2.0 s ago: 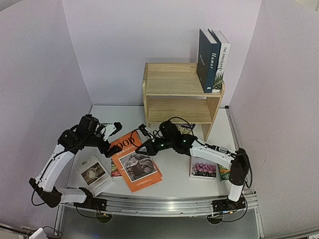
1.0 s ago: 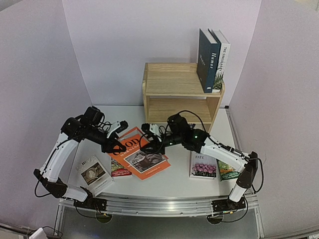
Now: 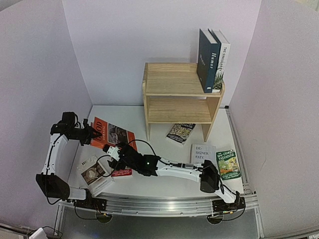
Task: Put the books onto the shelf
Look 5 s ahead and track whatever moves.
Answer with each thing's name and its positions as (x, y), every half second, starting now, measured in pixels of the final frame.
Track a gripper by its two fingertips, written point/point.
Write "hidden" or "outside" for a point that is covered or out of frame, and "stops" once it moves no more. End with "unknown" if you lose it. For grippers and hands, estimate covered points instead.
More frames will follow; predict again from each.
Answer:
orange Good Morning book: (114, 137) (115, 139) (119, 137) (144, 109) (175, 74) (195, 59) (200, 61) stops
left gripper: (102, 135)/(100, 138) (103, 133)/(101, 139) (94, 109)/(92, 112) (90, 105)/(89, 107) (89, 108)/(87, 110) (89, 110)/(88, 112) (90, 111)/(89, 113) (91, 112)/(89, 114) (92, 112)/(90, 114) stops
right gripper: (108, 154)/(118, 144) (109, 149)/(115, 140) (114, 143)/(121, 136) (141, 114)/(149, 109) (172, 80)/(182, 76) (191, 64)/(204, 62) (193, 64)/(209, 63) (193, 65)/(210, 64) (192, 69)/(209, 69) (190, 76)/(209, 75) (187, 82)/(208, 82)

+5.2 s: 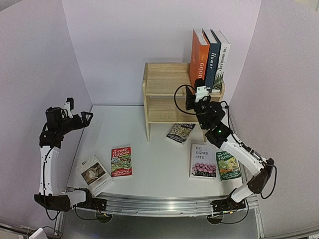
white Afternoon Tea book: (95, 176) (95, 176) (95, 176) (95, 176) (95, 176) (95, 176) (95, 176) (95, 176) (95, 176) (99, 176) (104, 175)
left gripper: (93, 114)/(92, 116) (93, 114)/(92, 116) (93, 114)/(92, 116) (93, 114)/(92, 116) (93, 114)/(92, 116) (94, 116)/(92, 118) (97, 123)/(95, 125) (100, 131)/(98, 133) (97, 153)/(95, 154) (94, 163)/(92, 164) (96, 162)/(94, 163)
right gripper: (186, 85)/(207, 85) (187, 83)/(207, 82) (190, 80)/(208, 80) (193, 77)/(207, 77) (195, 74)/(207, 74) (196, 74)/(208, 74) (194, 76)/(210, 77) (192, 79)/(213, 80) (179, 102)/(196, 97) (168, 116)/(181, 110) (157, 123)/(168, 117)

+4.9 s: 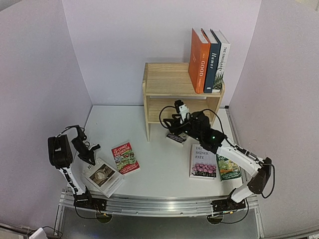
white Afternoon Tea book: (104, 177) (107, 168) (108, 160) (112, 160) (115, 161) (122, 148) (138, 112) (172, 68) (184, 67) (187, 66) (188, 65)
red Treehouse book: (126, 158) (127, 154) (128, 153) (129, 151) (130, 149) stops
left gripper: (95, 164)/(93, 165) (97, 152)/(95, 153) (98, 147)/(96, 148) (100, 144)/(95, 148) (101, 142)/(95, 149) (98, 129)/(92, 136) (91, 111)/(90, 113) (92, 113)/(91, 115) stops
right gripper: (163, 120)/(175, 114) (133, 137)/(142, 130) (103, 171)/(111, 159) (105, 171)/(110, 160) (109, 169)/(112, 159) (116, 152)/(121, 144) (133, 110)/(145, 105) (169, 65)/(184, 63) (179, 62)/(192, 61) (181, 63)/(195, 62) (180, 65)/(196, 64)

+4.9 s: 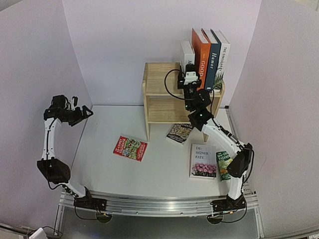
right gripper: (180, 65)/(196, 64) (180, 65)/(198, 64) (172, 68)/(192, 65) (174, 71)/(189, 69) (176, 70)/(190, 68) (178, 68)/(192, 67) (177, 82)/(189, 81) (174, 108)/(184, 106) (172, 133)/(178, 130) (181, 148)/(182, 144) (200, 157)/(195, 150)

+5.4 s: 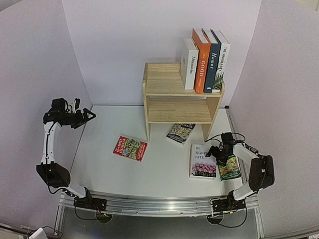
Designer Fate book with pink flowers: (203, 161) (197, 160) (180, 166) (163, 171) (157, 169) (157, 168) (151, 164) (145, 160) (141, 157) (141, 156) (142, 154)
left gripper: (96, 115)/(95, 117) (96, 115)/(95, 117) (104, 123)/(103, 125) (133, 148)/(132, 150) (146, 158)/(144, 160) (150, 159)/(148, 160) (143, 156)/(140, 158) (136, 153)/(133, 155) (131, 151)/(128, 154) (131, 149)/(127, 153) (132, 147)/(126, 154)
right gripper: (216, 164)/(205, 156) (209, 162)/(204, 157) (192, 165)/(190, 163) (173, 164)/(172, 162) (162, 160)/(162, 158) (161, 161)/(161, 158) (150, 164)/(153, 157) (139, 167)/(144, 156) (133, 168)/(140, 155) (137, 167)/(141, 156) (138, 165)/(141, 155)

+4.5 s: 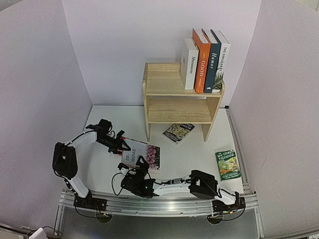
Designer Fate book with pink flowers: (141, 156) (142, 154) (145, 154) (144, 153) (143, 91) (154, 82) (165, 73) (176, 63) (178, 63) stops
left gripper: (131, 149)/(127, 153) (132, 147)/(126, 154) (131, 142)/(124, 149) (112, 116)/(111, 118) (105, 116)/(104, 118) stops
right gripper: (138, 167)/(141, 156) (138, 165)/(141, 155) (140, 160)/(145, 153) (139, 155)/(147, 149) (141, 94)/(155, 90) (151, 84)/(165, 81) (161, 75)/(174, 72) (172, 65)/(184, 62) (172, 64)/(185, 63) (172, 65)/(186, 64) (173, 66)/(187, 65)

